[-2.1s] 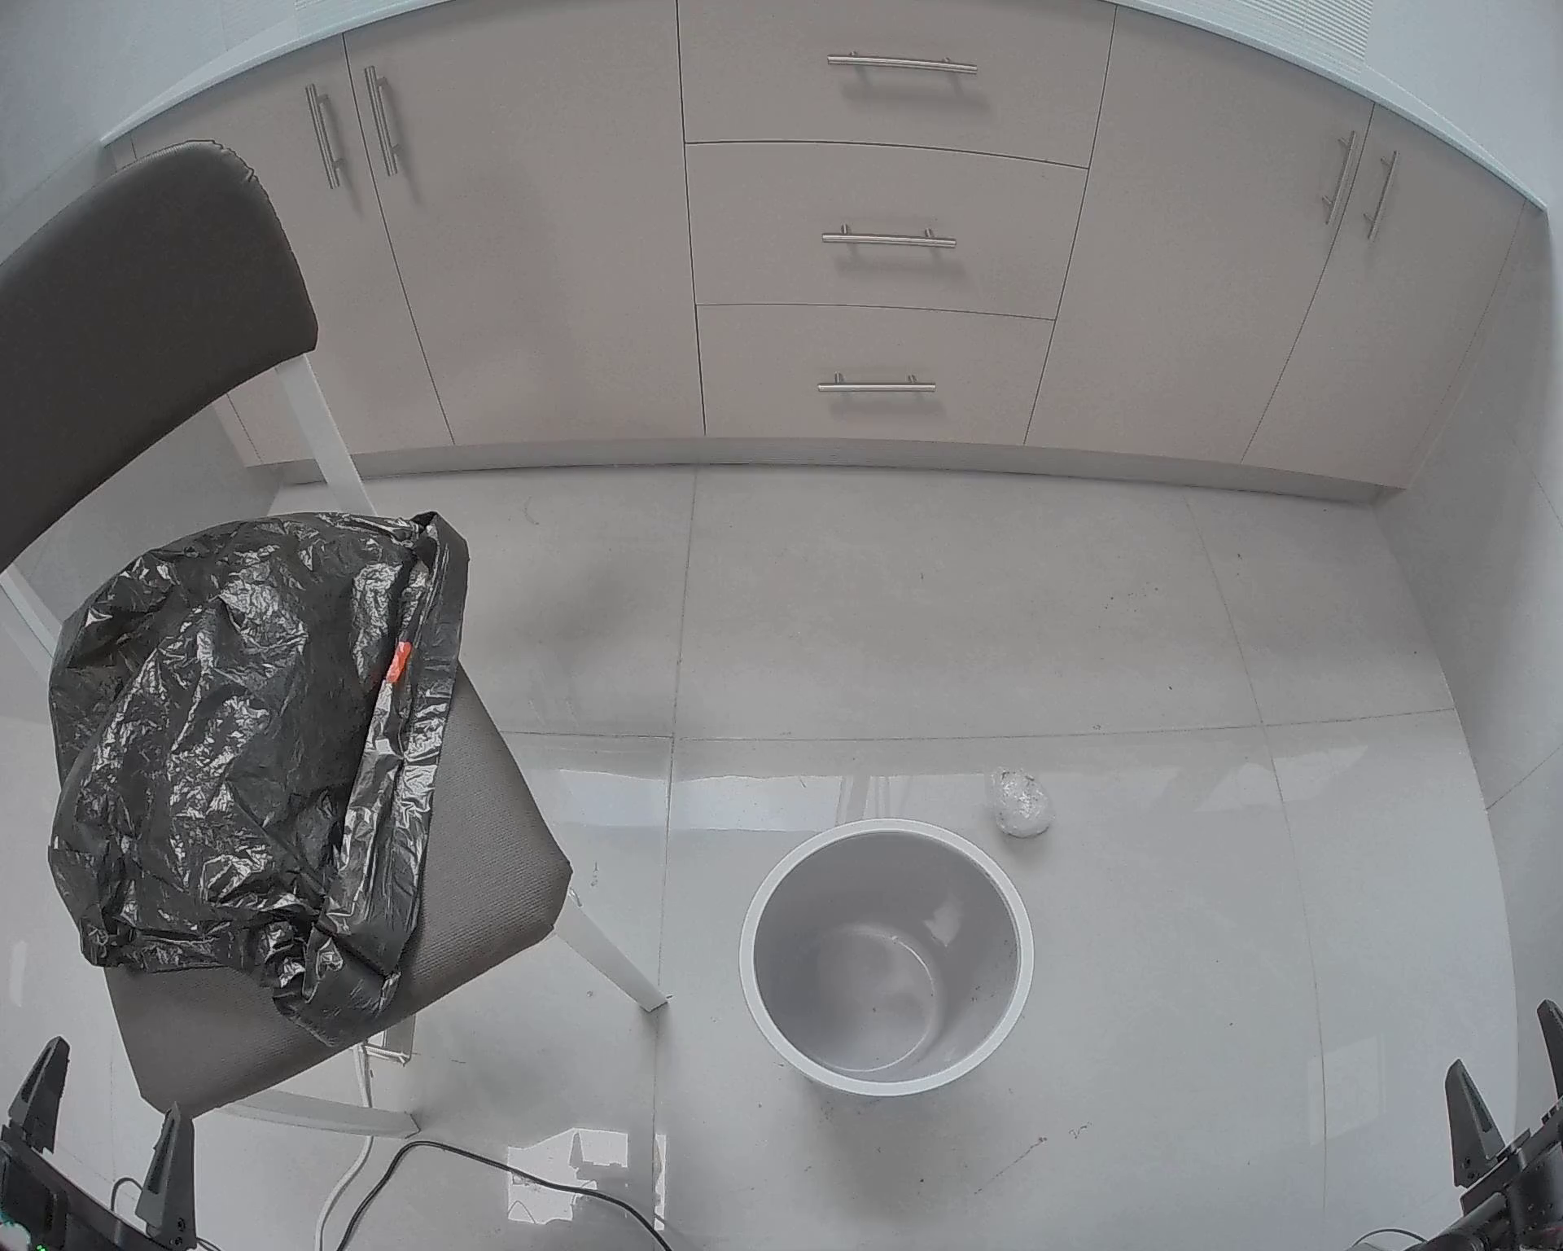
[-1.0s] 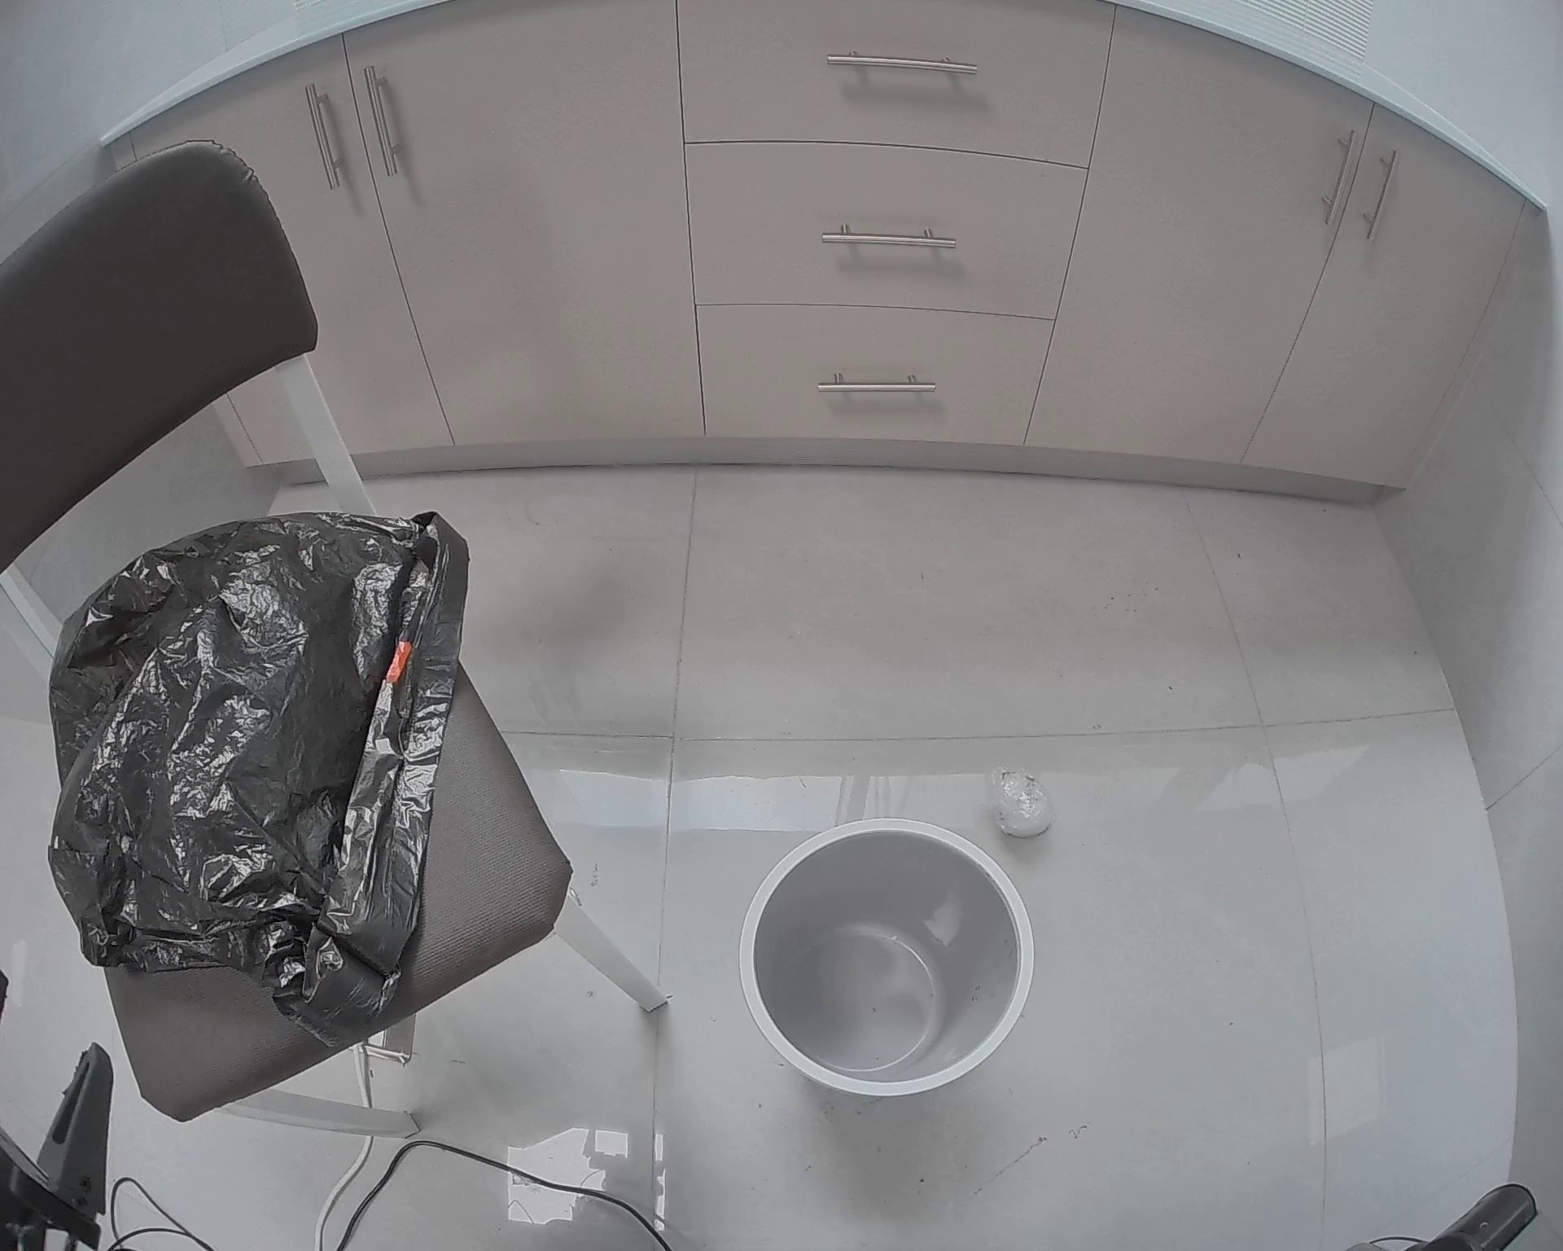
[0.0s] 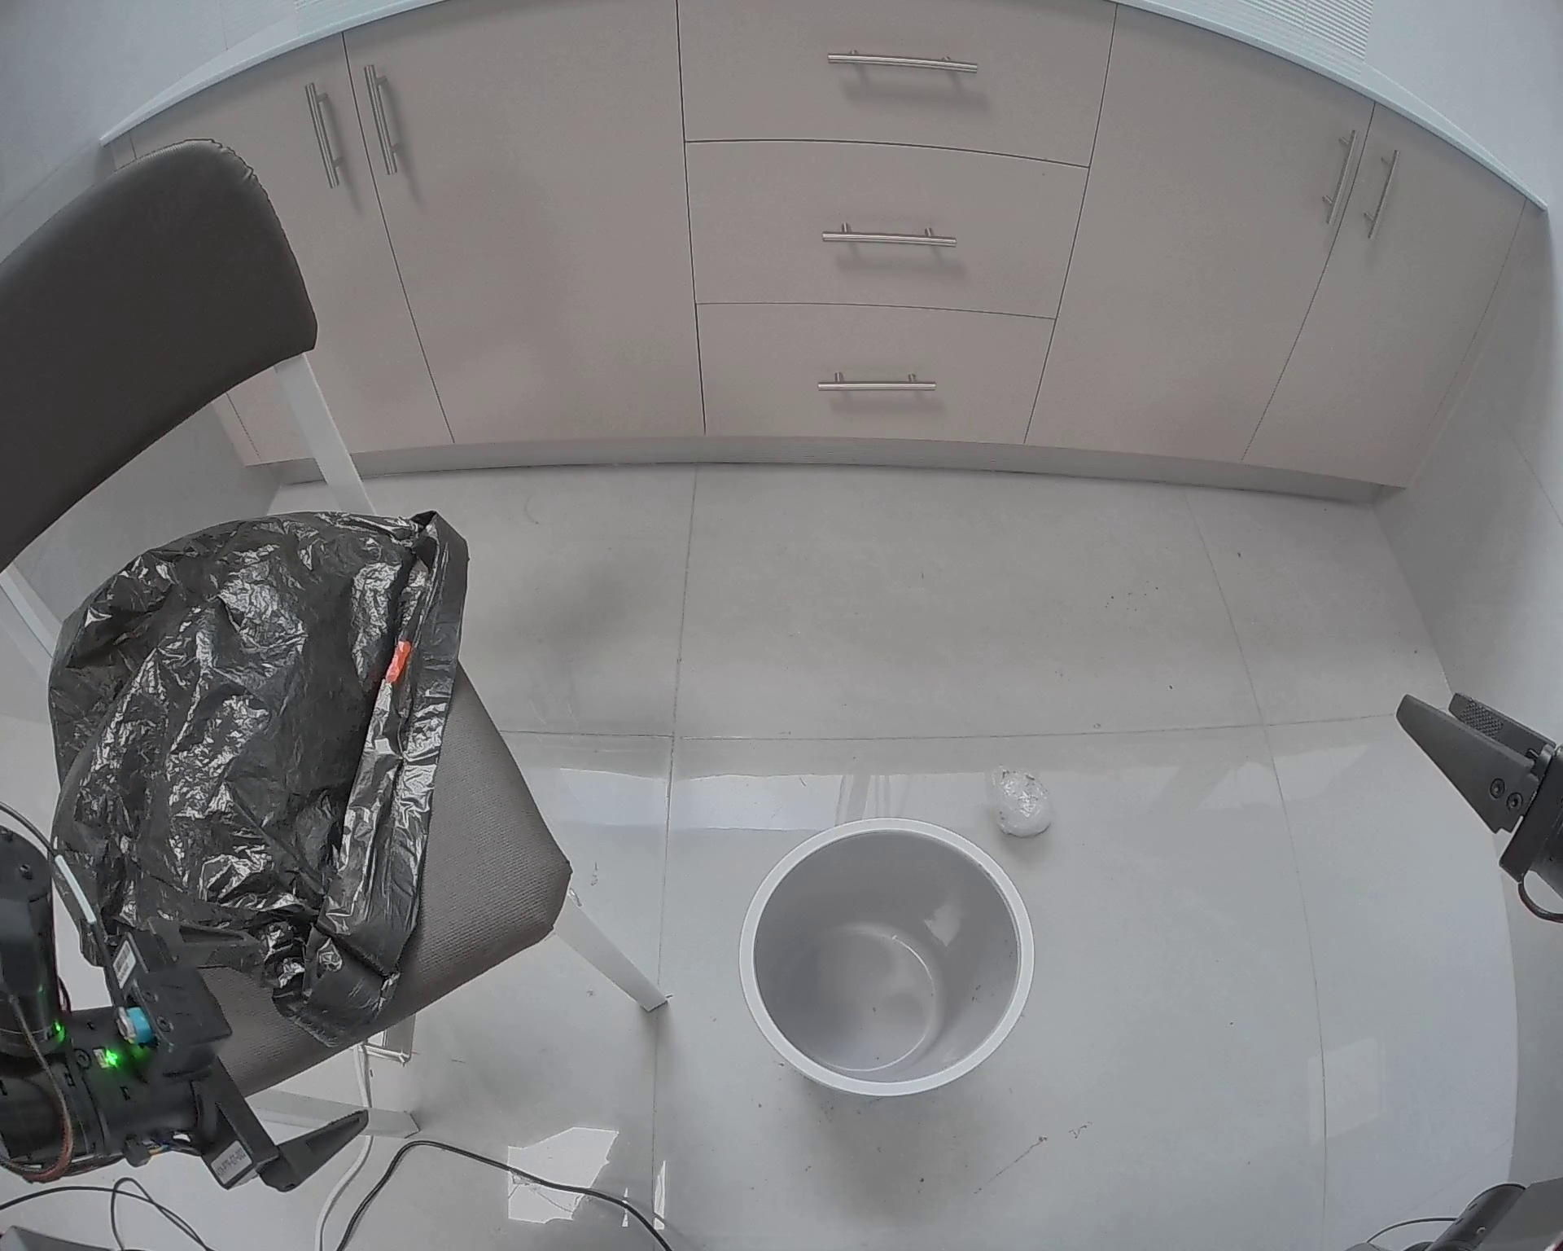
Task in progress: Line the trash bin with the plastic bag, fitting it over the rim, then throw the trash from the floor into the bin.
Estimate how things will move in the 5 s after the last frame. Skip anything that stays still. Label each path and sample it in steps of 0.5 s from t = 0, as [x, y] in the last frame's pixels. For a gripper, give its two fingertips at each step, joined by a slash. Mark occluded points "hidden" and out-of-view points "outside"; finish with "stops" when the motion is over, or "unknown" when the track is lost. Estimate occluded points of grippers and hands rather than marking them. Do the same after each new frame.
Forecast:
black plastic trash bag: [254, 753] [254, 750] [254, 746] [255, 739] [256, 734] [256, 731] [257, 719] [261, 698] [306, 710] [385, 761] [445, 811]
robot's left gripper: [254, 953]/[357, 1114] [308, 914]/[402, 1061] [308, 891]/[406, 1019] [294, 875]/[398, 999] [275, 852]/[388, 971] [252, 859]/[365, 974] [278, 876]/[322, 918] [296, 847]/[300, 851] [392, 800]/[397, 802] [458, 713]/[458, 711] [459, 696]/[455, 695]
robot's right gripper: [1409, 704]/[1459, 702] [1394, 714]/[1448, 712] [1388, 720]/[1443, 717] [1387, 722]/[1441, 718] [1386, 725]/[1440, 720] [1384, 728]/[1438, 722] [1381, 733]/[1436, 726] [1375, 737]/[1432, 730] [1366, 743]/[1424, 737] [1331, 696]/[1386, 714] [1200, 743]/[1268, 742]

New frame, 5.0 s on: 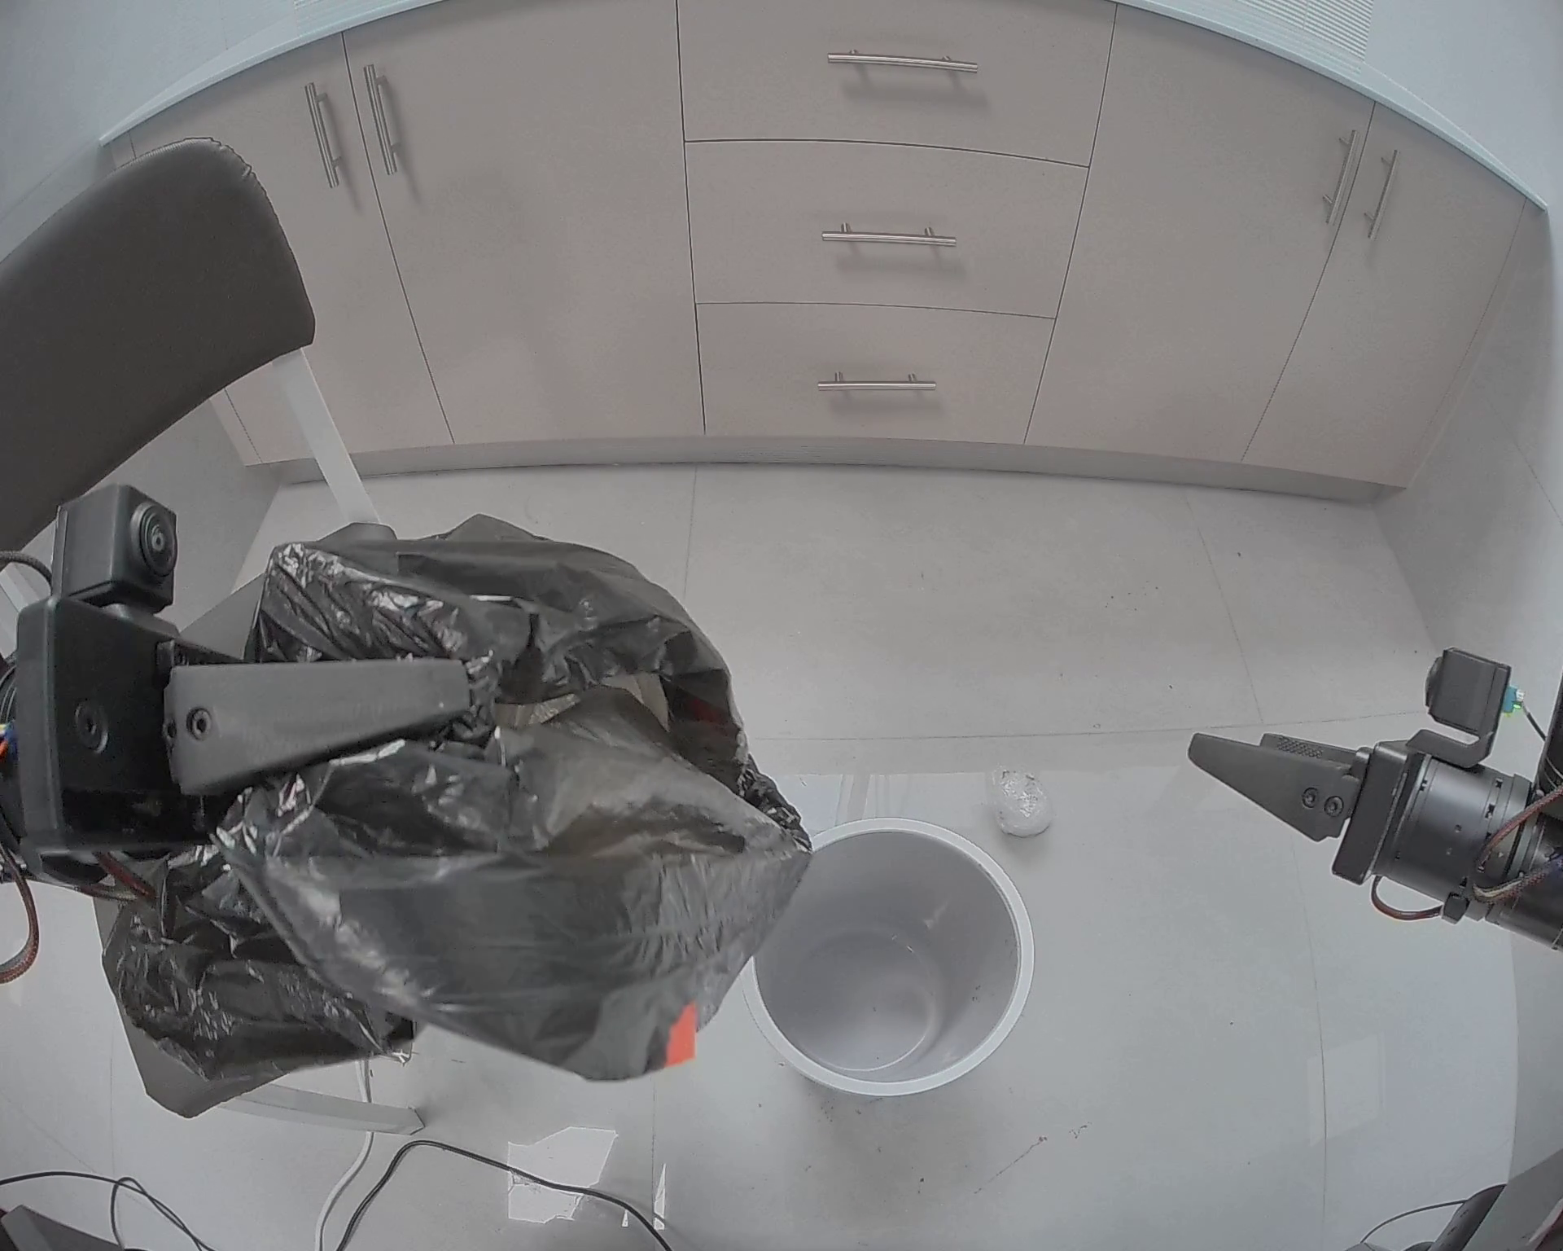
black plastic trash bag: [445, 811] [499, 905] [504, 940] [490, 962] [470, 972] [449, 982] [439, 986] [429, 986] [422, 985] [452, 978] [505, 968]
robot's left gripper: [459, 696]/[455, 695] [486, 870]/[473, 877] [455, 897]/[439, 904] [441, 1034]/[424, 1044] [428, 1051]/[411, 1061] [430, 1042]/[414, 1052] [439, 1030]/[423, 1040] [434, 1034]/[417, 1045] [423, 1037]/[406, 1047] [414, 1042]/[397, 1052] [380, 1086]/[364, 1096]
robot's right gripper: [1200, 743]/[1268, 742] [1089, 782]/[1169, 769] [978, 903]/[1060, 864] [860, 913]/[954, 865] [773, 1008]/[877, 942] [752, 1026]/[867, 954] [729, 1102]/[844, 1008] [690, 1101]/[807, 1012] [625, 1089]/[745, 1008] [679, 1052]/[686, 1048] [848, 978]/[853, 975]

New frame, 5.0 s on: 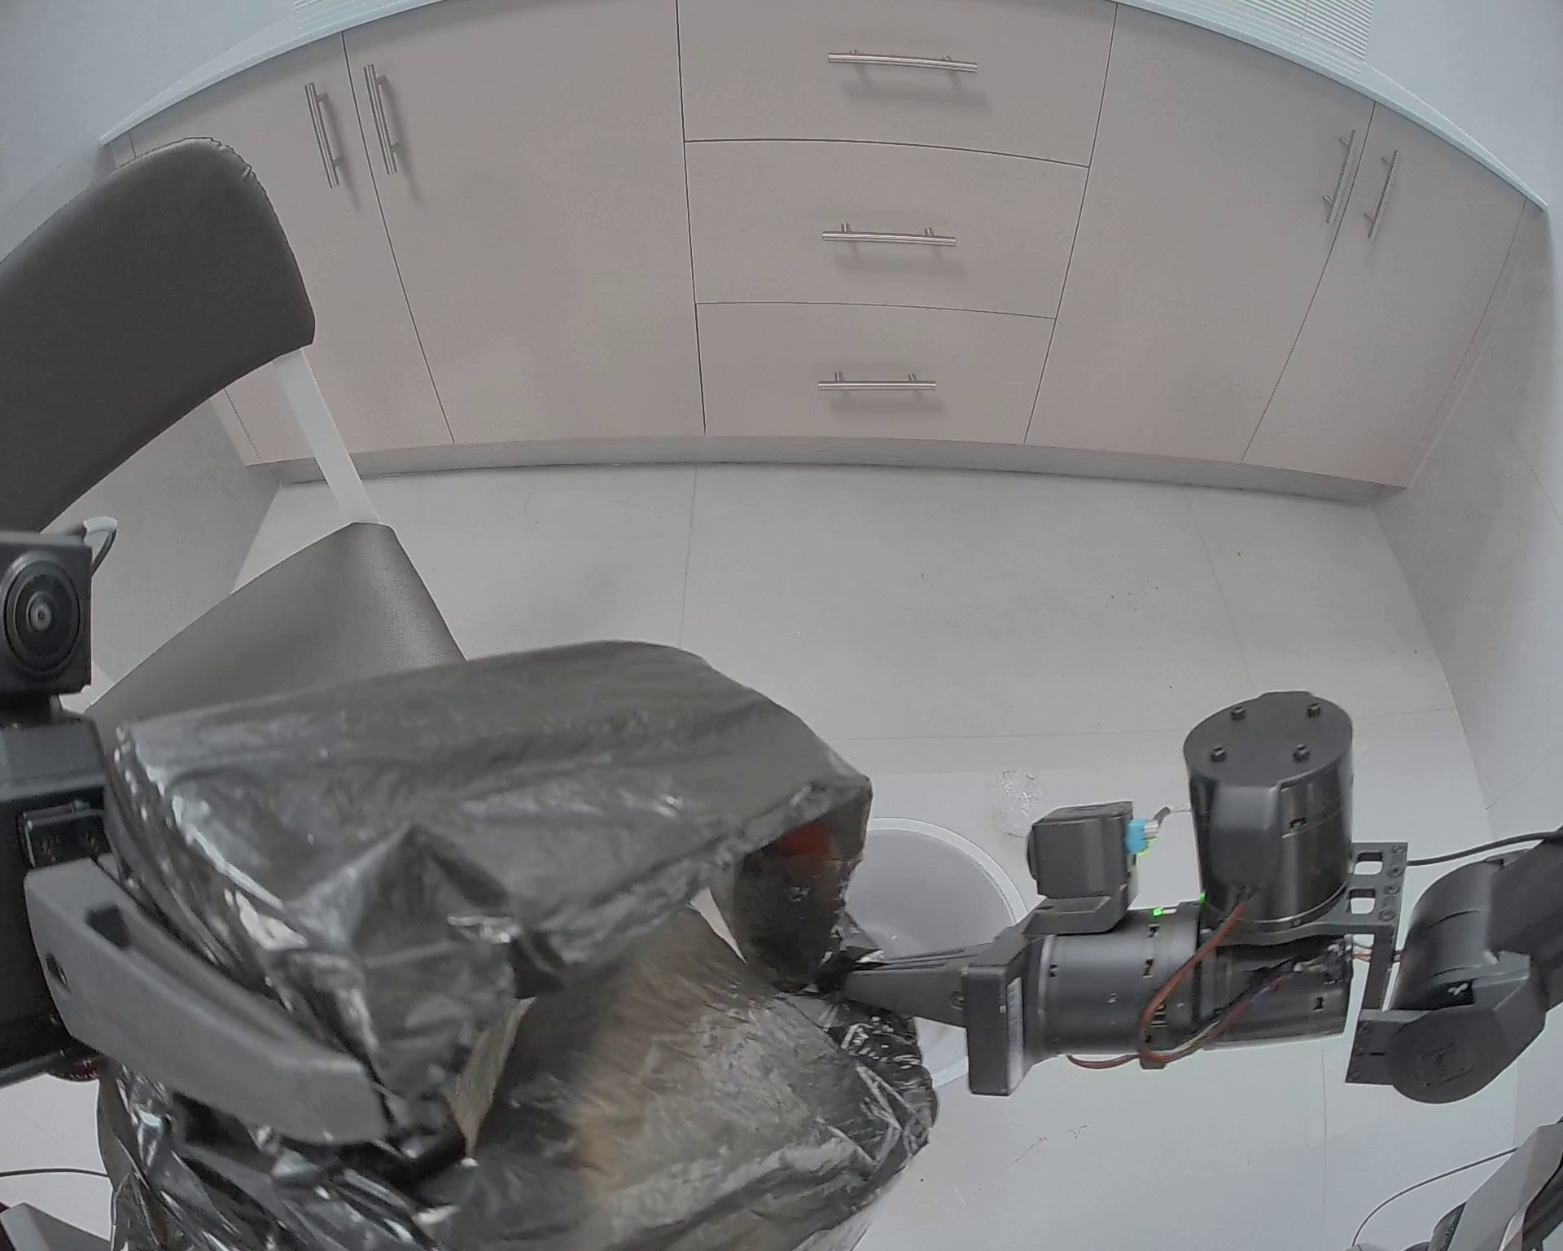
black plastic trash bag: [505, 968] [613, 924] [689, 924] [689, 883] [593, 932] [550, 928] [512, 928] [494, 933] [595, 914] [770, 867] [924, 827]
robot's left gripper: [380, 1086]/[364, 1096] [573, 746]/[570, 746] [802, 669]/[803, 667] [831, 702]/[827, 700] [737, 1006]/[719, 1019] [665, 1068]/[642, 1085] [611, 1079]/[583, 1097] [607, 1090]/[579, 1108] [562, 1121]/[535, 1139] [761, 848]/[757, 851] [911, 707]/[912, 706]
robot's right gripper: [848, 978]/[853, 975] [1042, 864]/[1047, 861] [1099, 838]/[1103, 836] [1086, 835]/[1100, 828] [1022, 903]/[1087, 867] [917, 1018]/[982, 968] [796, 1055]/[871, 997] [792, 1071]/[832, 1040] [854, 1018]/[858, 1014] [999, 831]/[1003, 829] [1071, 791]/[1075, 791]

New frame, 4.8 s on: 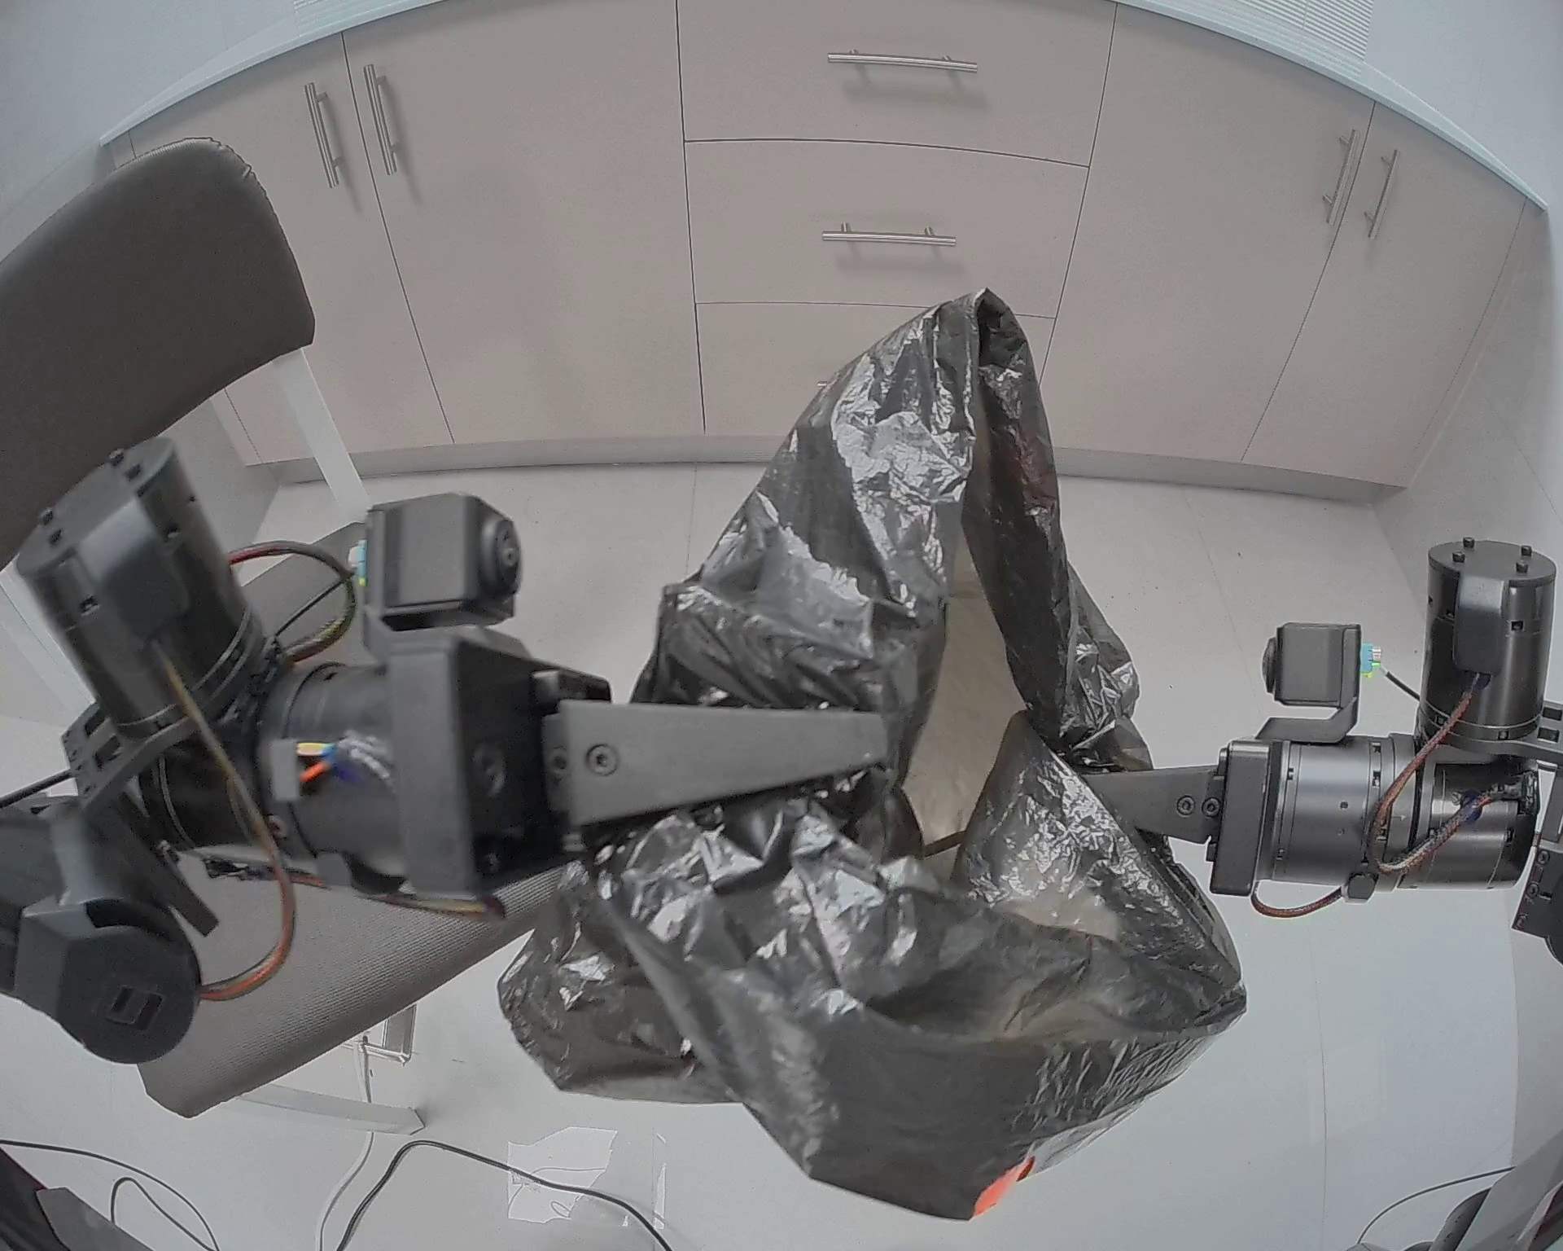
black plastic trash bag: [882, 814] [987, 848] [950, 863] [871, 869] [852, 876] [905, 906] [916, 922] [903, 926] [887, 934] [870, 942] [857, 947]
robot's left gripper: [870, 747]/[870, 747] [966, 723]/[968, 722] [964, 728]/[967, 727] [905, 669]/[907, 667] [911, 709]/[913, 708] [934, 786]/[936, 785] [939, 857]/[941, 857] [925, 879]/[927, 879] [908, 899]/[910, 898] [883, 878]/[885, 878] [922, 867]/[926, 868]
robot's right gripper: [1055, 787]/[1059, 786] [1073, 823]/[1077, 822] [1026, 828]/[1030, 827] [904, 884]/[909, 882] [935, 896]/[940, 894] [990, 908]/[995, 907] [1004, 915]/[1009, 913] [968, 915]/[973, 914] [991, 912]/[996, 911] [1018, 885]/[1023, 884] [1026, 882]/[1031, 882]

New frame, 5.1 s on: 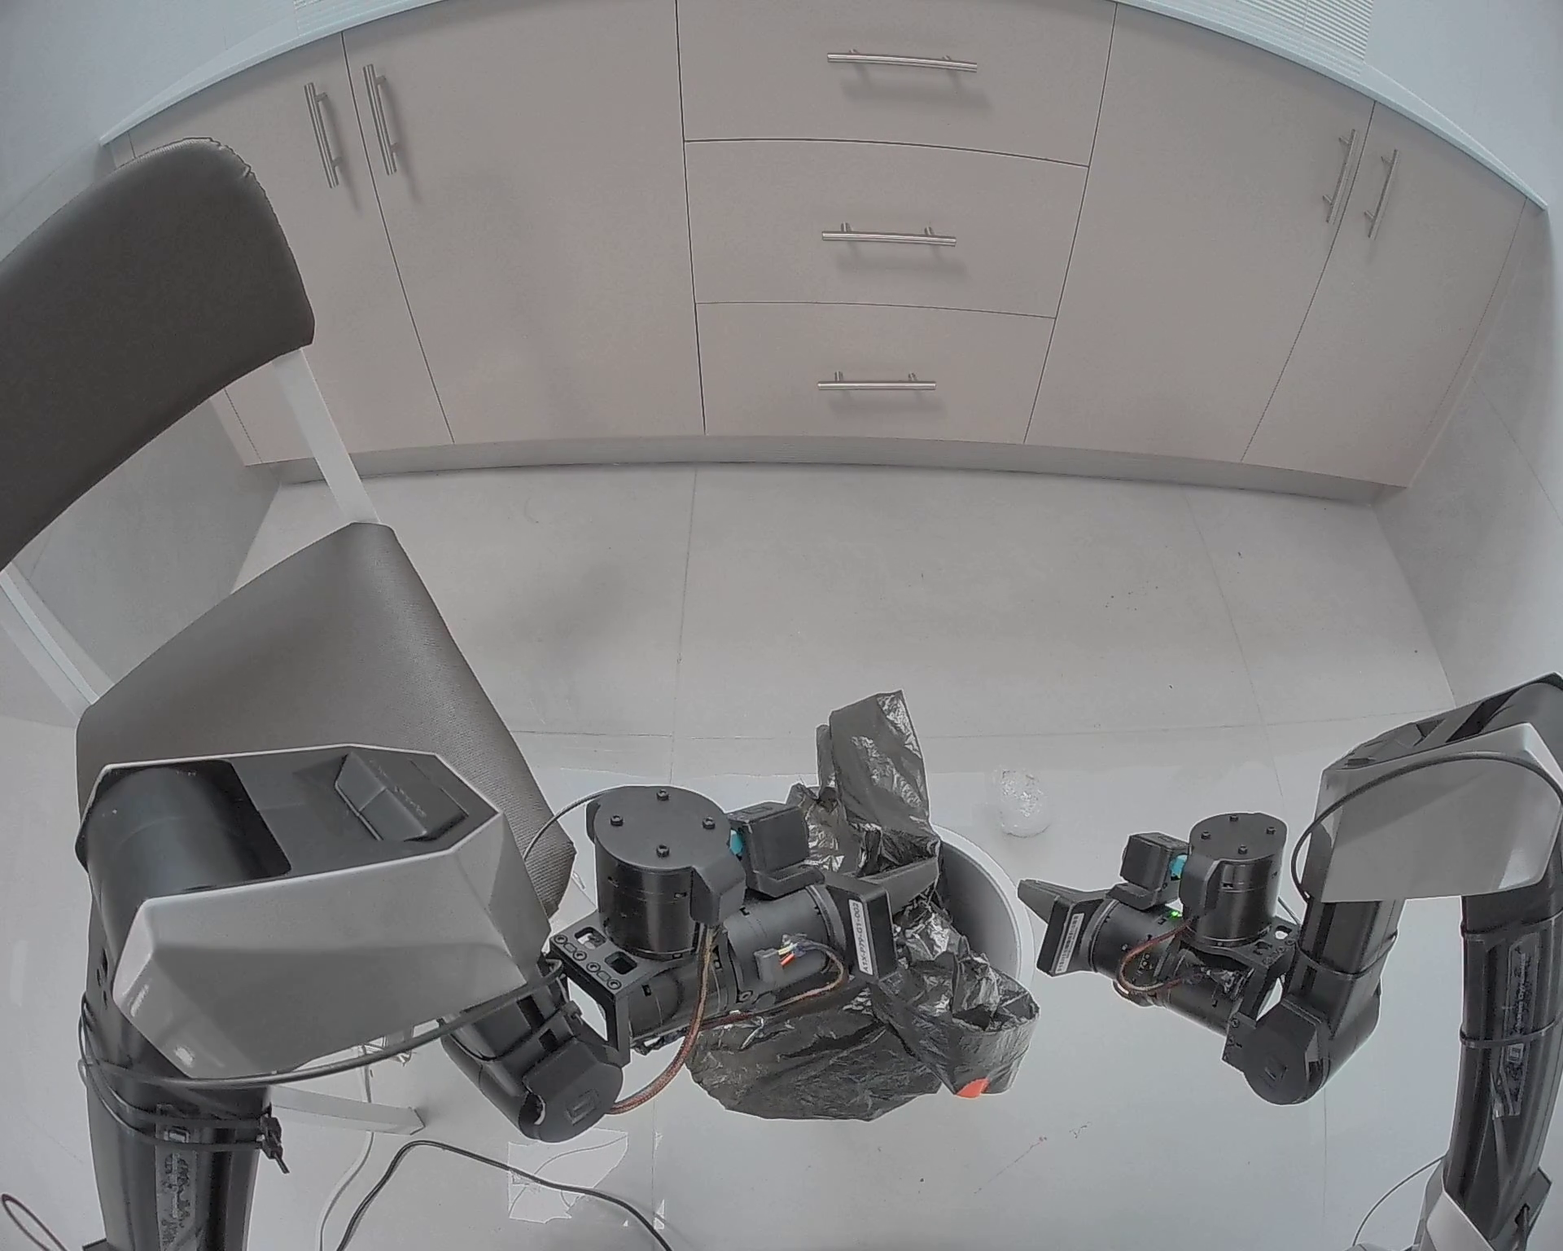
black plastic trash bag: [855, 948] [855, 946] [857, 951] [859, 959] [866, 952] [878, 954] [899, 955] [926, 963] [928, 987] [930, 992] [941, 998]
robot's left gripper: [925, 873]/[929, 874] [920, 865]/[923, 865] [934, 885]/[937, 886] [933, 895]/[936, 895] [932, 895]/[935, 895] [929, 908]/[932, 908] [928, 913]/[931, 913] [937, 930]/[940, 931] [942, 955]/[944, 955] [939, 970]/[941, 970] [957, 990]/[960, 990]
robot's right gripper: [1026, 887]/[1031, 886] [1000, 897]/[1005, 896] [899, 867]/[1005, 836] [874, 825]/[982, 798] [930, 793]/[1038, 775] [1006, 808]/[1113, 789] [1064, 821]/[1171, 804] [1111, 838]/[1216, 824] [1113, 909]/[1218, 888] [1097, 923]/[1200, 901] [1126, 906]/[1228, 881]

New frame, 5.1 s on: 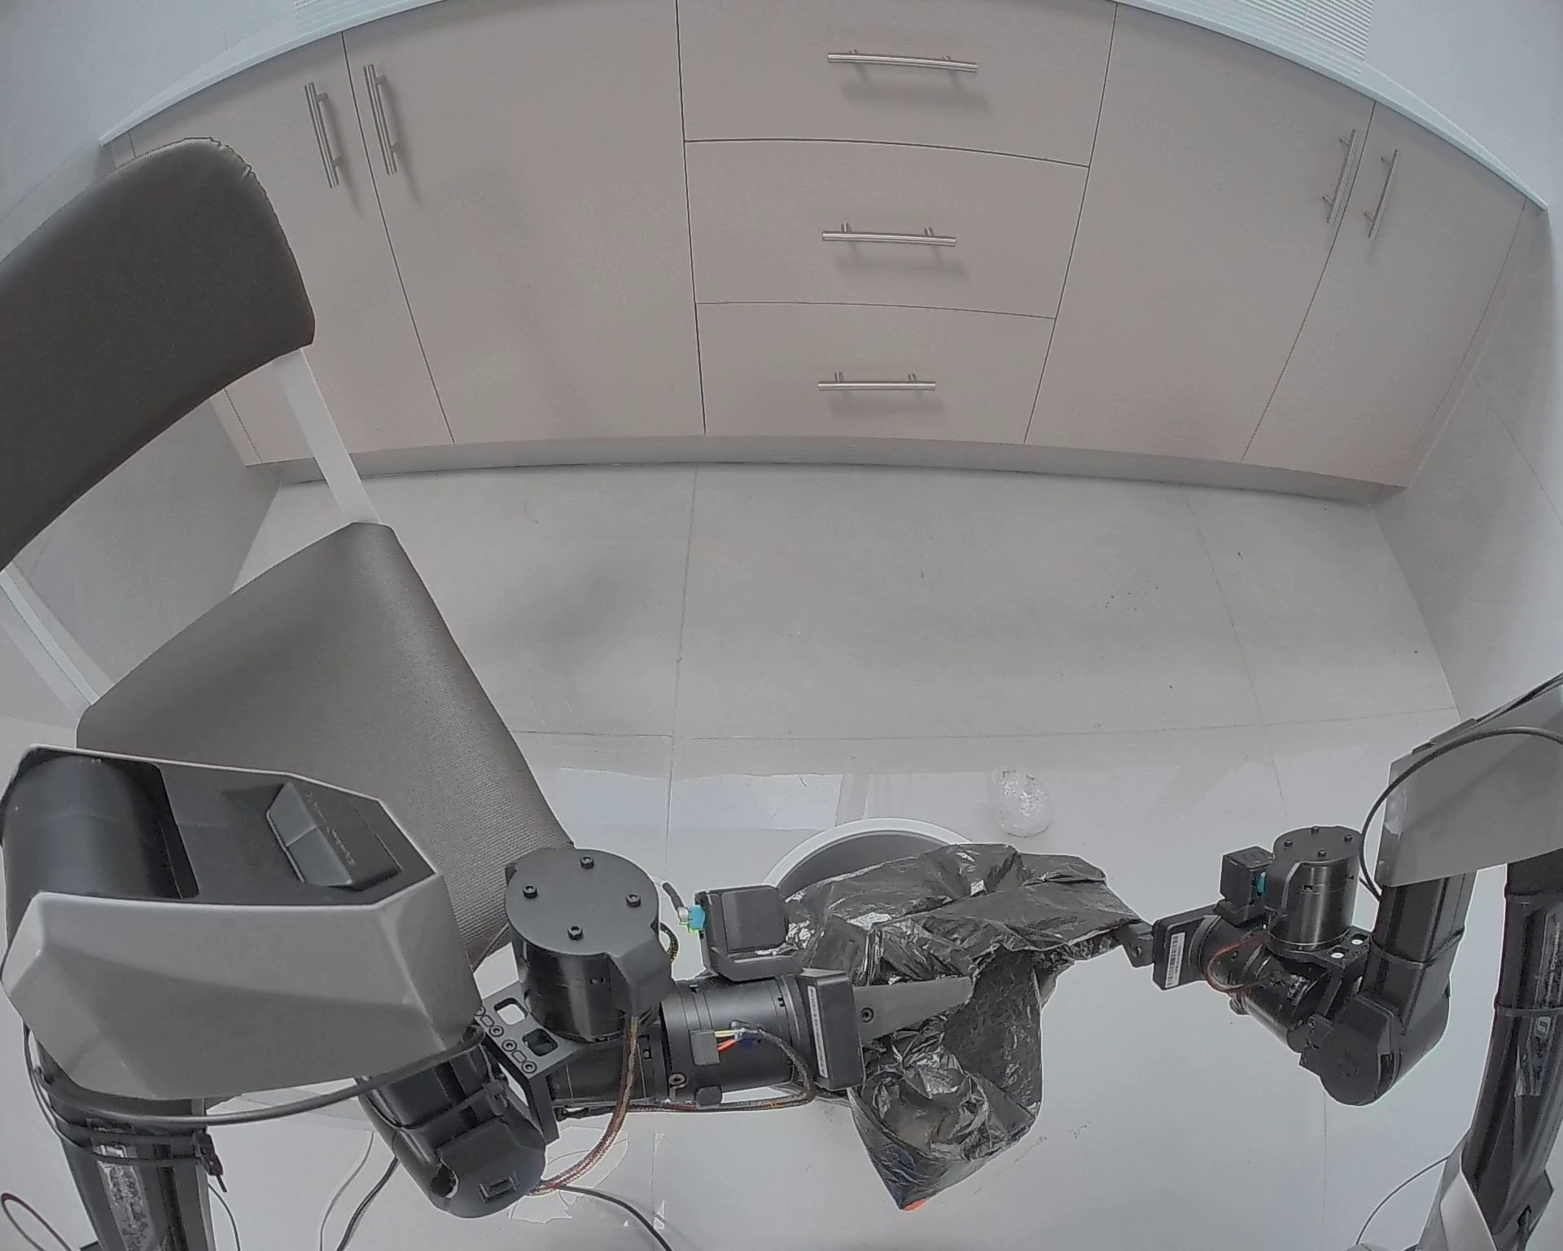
robot's right gripper: [1124, 912]/[1226, 886] [1121, 967]/[1221, 934] [1071, 973]/[1172, 938] [1023, 933]/[1125, 904] [1038, 941]/[1138, 916] [1078, 982]/[1177, 958] [1060, 971]/[1160, 949] [1034, 930]/[1137, 910] [1027, 913]/[1128, 899] [1072, 971]/[1174, 952] [1019, 965]/[1125, 944]

